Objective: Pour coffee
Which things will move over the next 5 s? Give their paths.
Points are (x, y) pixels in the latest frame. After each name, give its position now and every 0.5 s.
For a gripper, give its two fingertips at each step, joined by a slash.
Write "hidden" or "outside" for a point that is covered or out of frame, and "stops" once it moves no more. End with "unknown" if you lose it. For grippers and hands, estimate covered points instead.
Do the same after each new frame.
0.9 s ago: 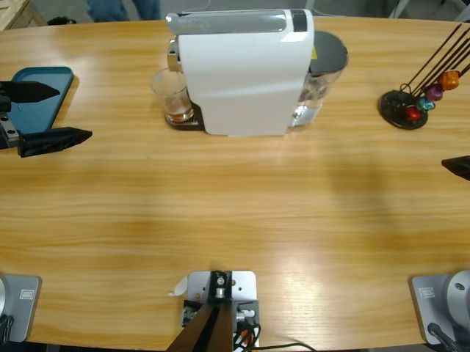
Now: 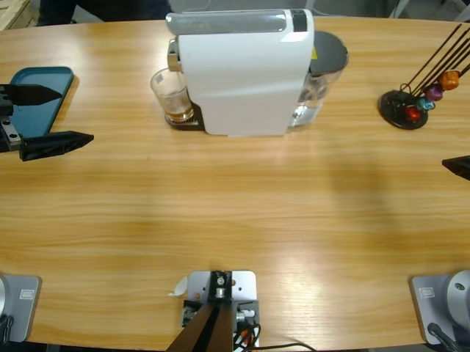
robot's left gripper: (40, 93)/(70, 137) (40, 91)/(70, 135) (40, 91)/(70, 135) (42, 92)/(72, 135) (45, 96)/(74, 139) (72, 99)/(99, 140) (114, 65)/(140, 99) (136, 67)/(159, 98) (153, 66)/(173, 95) (162, 81)/(168, 90) (165, 86)/(165, 86)
robot's right gripper: outside outside outside outside outside outside (468, 163)/outside (458, 164)/outside (458, 164)/outside (456, 164)/outside (454, 164)/outside

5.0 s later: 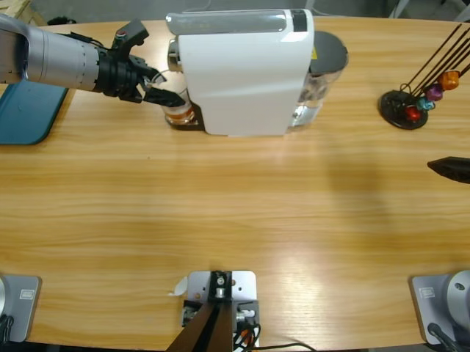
clear glass cup: (173, 98) (148, 87) (51, 80) (10, 84) (10, 86) (22, 90) (23, 89) (26, 87) stops
robot's left gripper: (165, 86)/(165, 86) (138, 77)/(138, 77) (34, 69)/(34, 69) outside outside (8, 82)/(8, 82) (10, 82)/(10, 82) outside/(33, 80) outside/(36, 89) outside/(7, 110) outside/(6, 158)
robot's right gripper: (454, 164)/outside (454, 164)/outside (461, 163)/outside (461, 163)/outside (461, 163)/outside (457, 164)/outside (457, 164)/outside (457, 164)/outside (457, 164)/outside (461, 163)/outside (466, 163)/outside

